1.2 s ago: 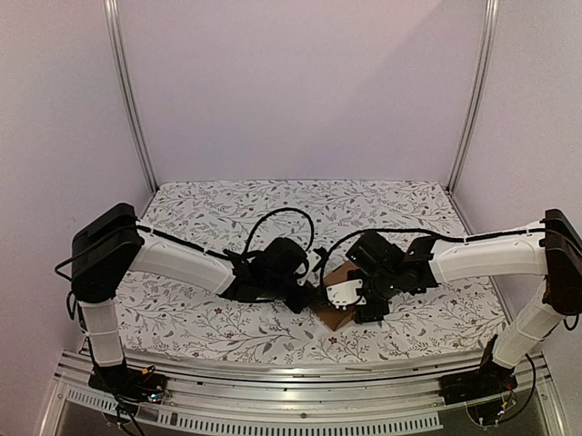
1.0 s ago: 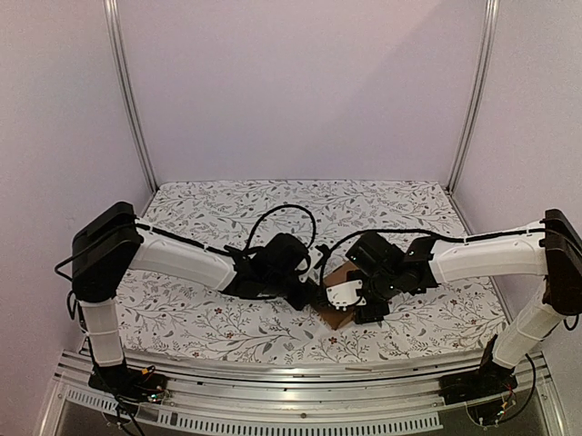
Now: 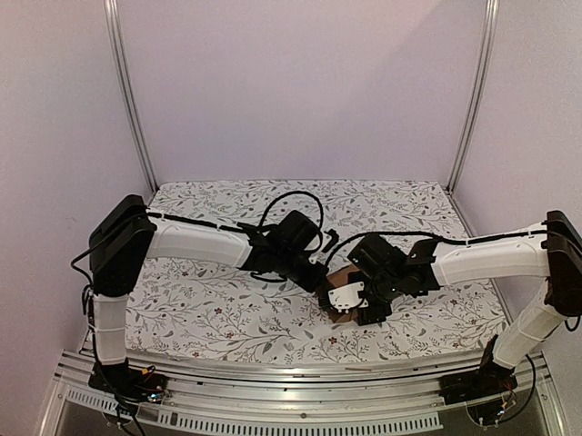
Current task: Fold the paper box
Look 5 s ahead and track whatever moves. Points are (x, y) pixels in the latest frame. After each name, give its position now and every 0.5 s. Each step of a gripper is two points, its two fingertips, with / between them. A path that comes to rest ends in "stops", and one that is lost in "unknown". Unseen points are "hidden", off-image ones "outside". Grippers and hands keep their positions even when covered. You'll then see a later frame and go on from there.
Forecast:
brown cardboard box: (349, 292) (349, 292) (349, 292) (349, 292) (349, 292) (345, 298) (342, 302) (343, 304) (347, 306) stops
robot's left gripper: (325, 281)/(325, 281) (326, 279)/(328, 280) (279, 281)/(286, 286) (289, 308)/(294, 311) (310, 310)/(314, 312) (317, 306)/(320, 308) (298, 312)/(301, 314) (321, 314)/(323, 315) (310, 321)/(311, 322) (314, 325)/(314, 326) (320, 323)/(320, 324)
robot's right gripper: (355, 321)/(349, 292) (355, 320)/(350, 291) (351, 319)/(345, 290) (372, 297)/(372, 265) (390, 270)/(393, 261) (368, 304)/(368, 293) (368, 303)/(370, 289) (370, 313)/(370, 299) (373, 315)/(373, 300) (373, 319)/(371, 304) (374, 323)/(373, 307)

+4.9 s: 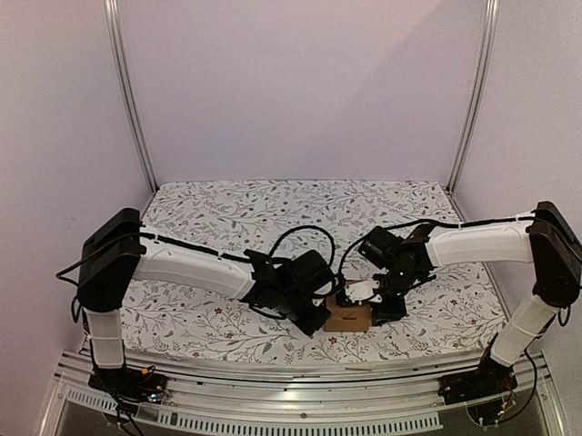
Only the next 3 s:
brown cardboard box: (347, 306) (346, 306) (339, 305) (334, 308) stops
robot's left gripper: (321, 324)/(322, 324) (293, 298)/(293, 299) (324, 287)/(324, 287) (309, 282)/(310, 282) (286, 304)/(287, 304) (306, 318)/(307, 318) (209, 232)/(244, 249)
robot's right gripper: (374, 324)/(372, 308) (382, 302)/(383, 285) (367, 302)/(367, 287) (366, 304)/(367, 287) (374, 314)/(373, 296) (362, 320)/(360, 302) (410, 217)/(436, 190)

